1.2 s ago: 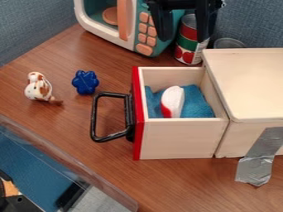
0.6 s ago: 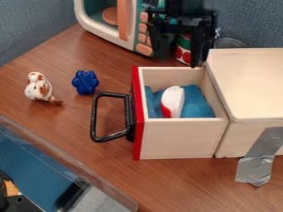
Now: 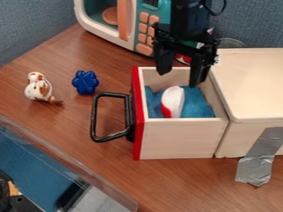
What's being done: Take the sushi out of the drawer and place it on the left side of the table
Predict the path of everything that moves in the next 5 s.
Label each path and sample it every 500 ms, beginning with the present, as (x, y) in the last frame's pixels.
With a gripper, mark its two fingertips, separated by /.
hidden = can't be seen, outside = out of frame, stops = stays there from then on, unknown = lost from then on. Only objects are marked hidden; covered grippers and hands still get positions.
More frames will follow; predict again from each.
red and white toy sushi: (172, 103) (172, 103) (172, 103) (169, 102) (166, 103) (149, 75) (115, 42) (73, 37) (51, 42) (49, 48) (47, 53)
black robot gripper: (163, 73)/(194, 86) (160, 75)/(189, 89) (155, 83)/(180, 100) (154, 96)/(176, 110) (156, 105)/(174, 116) (140, 78)/(160, 88) (106, 47)/(126, 54) (63, 43)/(82, 47) (38, 47)/(59, 52) (32, 50)/(57, 55) (26, 53)/(55, 58)

